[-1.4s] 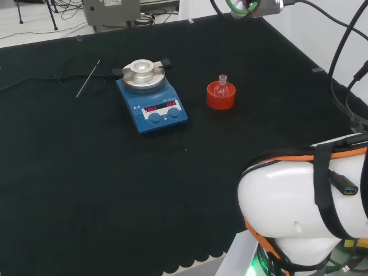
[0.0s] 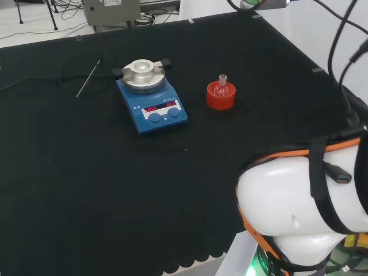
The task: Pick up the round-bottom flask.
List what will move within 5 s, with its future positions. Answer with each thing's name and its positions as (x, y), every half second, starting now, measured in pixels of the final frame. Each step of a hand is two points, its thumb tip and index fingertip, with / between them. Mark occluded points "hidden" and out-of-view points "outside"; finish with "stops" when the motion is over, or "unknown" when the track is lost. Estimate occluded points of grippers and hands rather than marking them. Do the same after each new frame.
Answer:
five-fingered robot hand: outside outside (216, 15)/(221, 10) (218, 38)/(222, 28) (216, 53)/(222, 39) (216, 67)/(222, 49) (217, 75)/(223, 58) (217, 81)/(223, 66) (218, 87)/(224, 74) (219, 90)/(222, 78) (219, 90)/(222, 78)

